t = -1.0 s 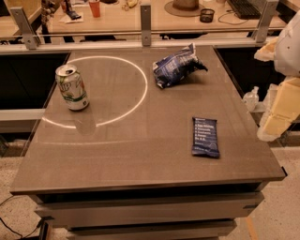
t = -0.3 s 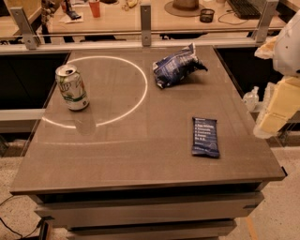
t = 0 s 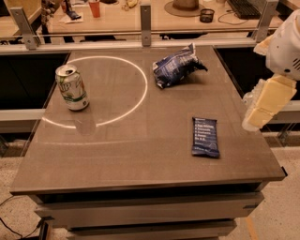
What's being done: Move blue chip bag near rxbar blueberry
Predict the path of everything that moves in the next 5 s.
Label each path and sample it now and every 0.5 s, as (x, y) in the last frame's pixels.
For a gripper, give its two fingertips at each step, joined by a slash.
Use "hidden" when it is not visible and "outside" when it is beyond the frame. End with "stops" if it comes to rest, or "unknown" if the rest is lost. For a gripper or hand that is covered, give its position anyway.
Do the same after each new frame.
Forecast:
blue chip bag: (178, 67) (178, 67) (178, 67) (178, 67) (178, 67) (178, 67) (178, 67) (178, 67) (177, 67) (188, 73) (200, 78)
robot gripper with yellow fingers: (248, 127)/(251, 102) (233, 109)/(240, 89) (220, 88)/(229, 72) (200, 78)/(208, 64) (189, 75)/(197, 62) (183, 76)/(190, 62) (176, 76)/(183, 62) (179, 80)/(185, 65) (184, 78)/(188, 67) (202, 74)/(205, 64) (219, 70)/(222, 61)

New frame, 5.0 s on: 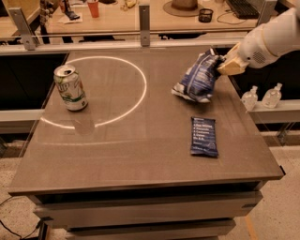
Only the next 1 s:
blue chip bag: (200, 78) (212, 85) (210, 96)
robot gripper with yellow fingers: (219, 70)/(222, 61) (234, 76)/(236, 66) (231, 84)/(233, 74)

